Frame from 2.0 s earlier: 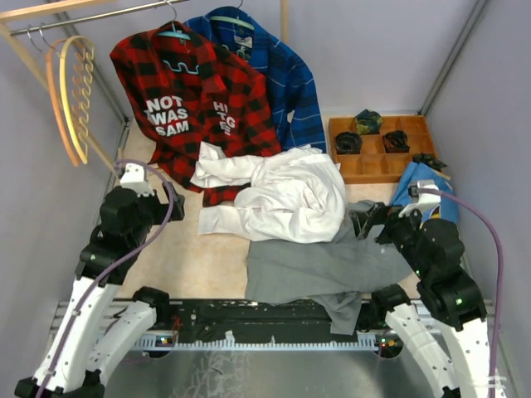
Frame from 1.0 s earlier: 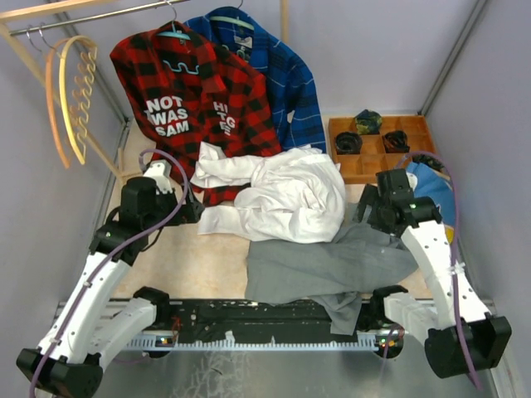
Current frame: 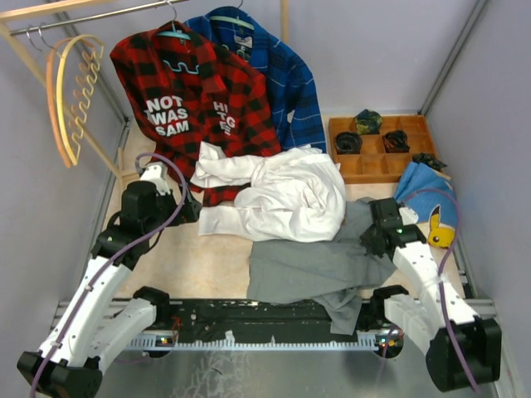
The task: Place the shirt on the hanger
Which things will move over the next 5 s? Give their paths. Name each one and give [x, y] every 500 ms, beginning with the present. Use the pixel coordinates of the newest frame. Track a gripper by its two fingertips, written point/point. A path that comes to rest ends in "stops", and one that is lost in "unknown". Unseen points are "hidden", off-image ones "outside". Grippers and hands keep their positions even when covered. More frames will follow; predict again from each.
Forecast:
gray button-up shirt: [325, 261] [380, 208] [355, 194] [369, 239] [331, 187] [281, 175] [284, 230] [284, 230] [284, 230] [266, 196] [265, 186]
robot's left gripper: [172, 208]/[200, 205] [167, 207]/[194, 204] [191, 194]/[217, 192] [264, 172]/[290, 177] [208, 171]/[235, 175] [179, 195]/[209, 196] [181, 209]/[211, 211] [164, 211]/[195, 211] [155, 212]/[185, 209] [147, 214]/[177, 209] [133, 218]/[161, 210]
robot's right gripper: [365, 243]/[366, 244] [392, 145]/[393, 145] [381, 147]/[383, 147] [396, 201]/[398, 201] [350, 116]/[351, 115] [302, 134]/[309, 132] [327, 189]/[359, 190] [249, 172]/[272, 151] [265, 181]/[267, 177] [231, 117]/[232, 116] [294, 46]/[295, 45]

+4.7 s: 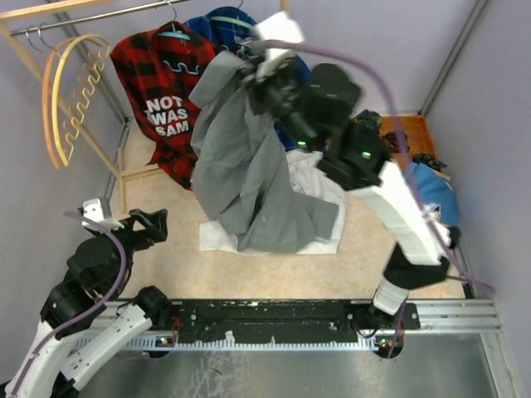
gray button-up shirt: [251, 166] [277, 203] [287, 221] [285, 223] [285, 224] [285, 224] [268, 201] [245, 168] [248, 194] [256, 228] [261, 237]
robot's left gripper: [135, 217]/[164, 209] [133, 218]/[162, 210] [146, 215]/[175, 210] [229, 189]/[250, 204] [277, 210]/[277, 228] [281, 216]/[281, 227] [279, 165]/[279, 165] [198, 48]/[198, 48] [249, 109]/[249, 109] [246, 209]/[246, 209] [246, 236]/[246, 236]
robot's right gripper: [237, 66]/[238, 65] [293, 127]/[313, 120] [323, 168]/[357, 165] [294, 212]/[318, 198] [295, 210]/[316, 196] [290, 210]/[311, 197] [296, 206]/[321, 189] [332, 200]/[361, 184] [305, 209]/[329, 182] [306, 211]/[328, 179] [309, 230]/[329, 201]

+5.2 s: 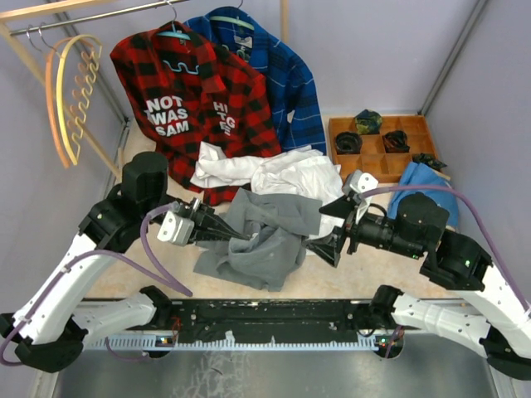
gray button-up shirt: [261, 238] [257, 240] [256, 240] [259, 236] [278, 197] [331, 105] [303, 121] [282, 161] [274, 202] [273, 211] [273, 211]
robot's left gripper: [245, 242]/[245, 242] [248, 257]/[248, 257] [250, 253]/[250, 253] [250, 231]/[246, 248] [229, 185]/[241, 226] [207, 159]/[231, 188] [206, 164]/[232, 185] [205, 164]/[231, 182] [209, 207]/[237, 214] [213, 232]/[235, 231] [237, 230]/[249, 225]
robot's right gripper: [302, 241]/[318, 210] [277, 252]/[284, 217] [255, 260]/[255, 256] [277, 215]/[277, 214] [322, 127]/[322, 127] outside outside [295, 80]/[295, 80] [278, 195]/[288, 191] [293, 208]/[317, 199] [297, 219]/[320, 209]

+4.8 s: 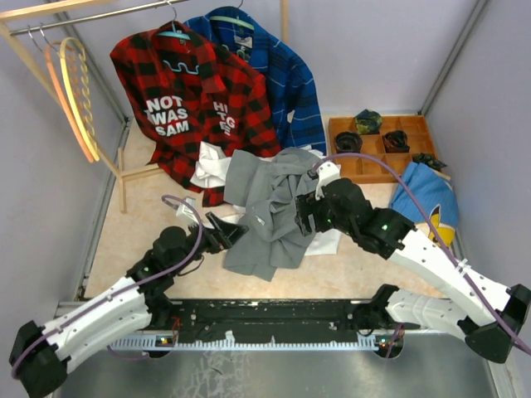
gray button-up shirt: [273, 211] [273, 211] [273, 210] [273, 210] [273, 208] [269, 196] [266, 197] [250, 190] [245, 186] [248, 199] [250, 212]
robot's left gripper: [232, 231]/[247, 227] [246, 224]/[254, 218] [261, 219]/[267, 213] [259, 209]/[262, 205] [252, 196]/[252, 196] [241, 141]/[241, 141] [225, 156]/[225, 156] [193, 99]/[193, 99] [185, 57]/[185, 57] [247, 133]/[247, 133] [253, 154]/[253, 154]
robot's right gripper: [297, 218]/[320, 208] [297, 220]/[319, 209] [299, 222]/[322, 212] [299, 225]/[321, 215] [303, 226]/[326, 217] [312, 219]/[337, 211] [316, 216]/[341, 208] [319, 212]/[345, 204] [324, 193]/[352, 183] [303, 174]/[332, 158] [284, 191]/[309, 178]

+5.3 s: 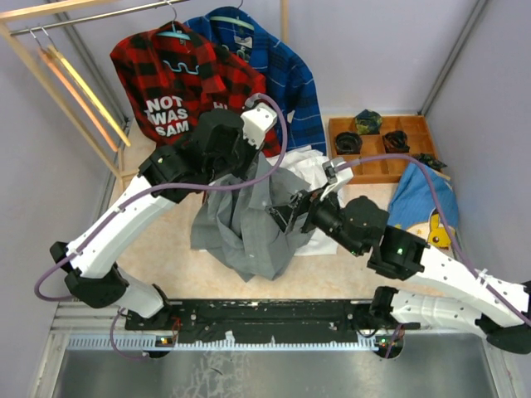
gray button-up shirt: [251, 219] [251, 219] [252, 219] [253, 219] [255, 219] [257, 217] [254, 206] [250, 194] [246, 176] [246, 133] [256, 143]
robot's left gripper: [253, 156]/[253, 156] [255, 159]/[255, 159] [249, 175]/[249, 175] [215, 183]/[236, 198] [202, 189]/[222, 201] [207, 200]/[223, 209] [217, 197]/[226, 204] [222, 190]/[222, 190] [188, 124]/[188, 124] [157, 54]/[157, 54] [165, 50]/[165, 50]
robot's right gripper: [267, 205]/[291, 196] [248, 190]/[276, 187] [265, 184]/[266, 184] [268, 177]/[269, 177] [263, 181]/[263, 181] [266, 180]/[266, 180] [269, 182]/[270, 182] [277, 182]/[278, 182] [282, 117]/[283, 117] [317, 48]/[318, 47] [325, 39]/[326, 38]

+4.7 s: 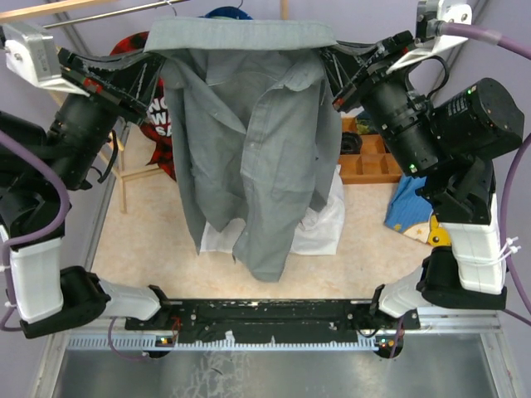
gray button-up shirt: [251, 133] [262, 152] [273, 193] [282, 232] stops
robot's left gripper: [160, 47]/[160, 47] [171, 65]/[171, 65] [225, 155]/[225, 155] [244, 195]/[244, 195] [230, 202]/[253, 210] [202, 232]/[230, 232] [182, 225]/[212, 224] [168, 219]/[198, 215] [146, 167]/[178, 164] [125, 76]/[159, 71] [61, 60]/[93, 50]
robot's right gripper: [324, 40]/[325, 39] [325, 47]/[326, 46] [300, 137]/[300, 137] [319, 189]/[320, 189] [305, 200]/[332, 199] [311, 214]/[339, 216] [317, 224]/[345, 225] [291, 212]/[319, 207] [271, 201]/[297, 197] [294, 221]/[321, 217] [294, 232]/[322, 227]

